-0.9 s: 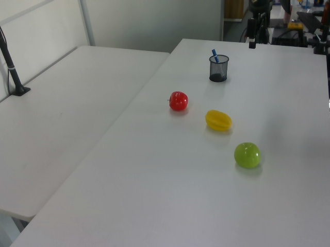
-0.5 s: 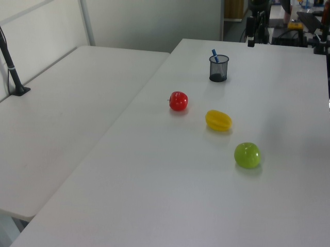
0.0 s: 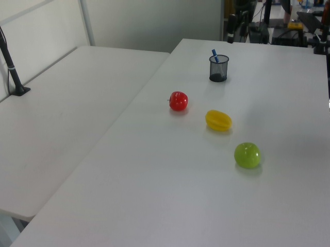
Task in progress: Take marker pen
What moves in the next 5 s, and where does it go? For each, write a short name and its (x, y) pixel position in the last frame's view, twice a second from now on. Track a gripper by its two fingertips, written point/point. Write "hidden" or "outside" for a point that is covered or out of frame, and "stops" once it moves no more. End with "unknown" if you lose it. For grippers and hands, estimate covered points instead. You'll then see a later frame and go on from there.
blue and white marker pen: (218, 64) (218, 64) (218, 64) (218, 64) (218, 64) (218, 64) (219, 64) (219, 62) (217, 44) (217, 37) (228, 68)
gripper: (242, 36)/(231, 42) (225, 42)/(212, 48) (223, 40)/(211, 44) (217, 39)/(207, 43) (217, 44)/(207, 47) (218, 46)/(209, 49) (219, 51)/(211, 54) (216, 52)/(213, 53) (215, 29)/(212, 30) (212, 21)/(209, 22) (216, 57)/(214, 58)

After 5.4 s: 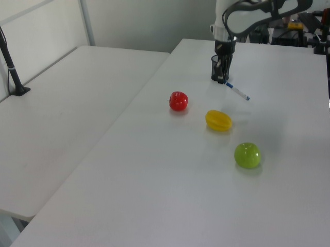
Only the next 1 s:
blue and white marker pen: (235, 90) (240, 103) (240, 107)
gripper: (222, 81)/(221, 83) (226, 98)/(225, 100) (227, 97)/(224, 103)

